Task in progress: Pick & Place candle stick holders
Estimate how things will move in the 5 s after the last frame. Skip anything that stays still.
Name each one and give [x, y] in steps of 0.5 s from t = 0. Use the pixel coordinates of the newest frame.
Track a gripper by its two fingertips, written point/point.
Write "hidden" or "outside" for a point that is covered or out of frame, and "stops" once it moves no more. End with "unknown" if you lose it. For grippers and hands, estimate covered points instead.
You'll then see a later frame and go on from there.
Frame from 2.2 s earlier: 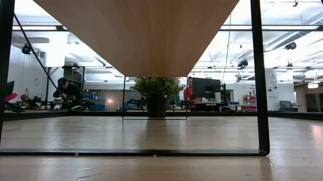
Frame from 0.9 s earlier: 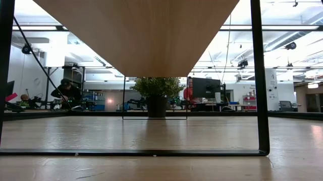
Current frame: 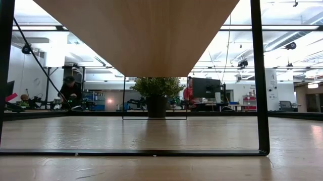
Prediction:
robot's left gripper: outside outside outside outside [125, 24]/[126, 15] [133, 32]/[135, 24] [140, 38]/[143, 29] [141, 40]/[145, 30] [135, 30]/[138, 14] [115, 2]/outside outside

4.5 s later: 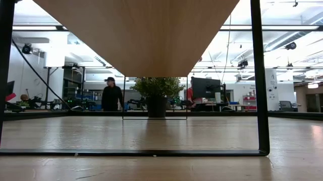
robot's left gripper: [115, 2]/outside outside [75, 31]/[75, 31] [81, 27]/[81, 27] [78, 39]/[78, 38] [83, 54]/[83, 53] stops
robot's right gripper: outside outside outside [235, 23]/[235, 23] [253, 15]/[253, 15] [261, 41]/[261, 41] [261, 50]/[261, 50] stops

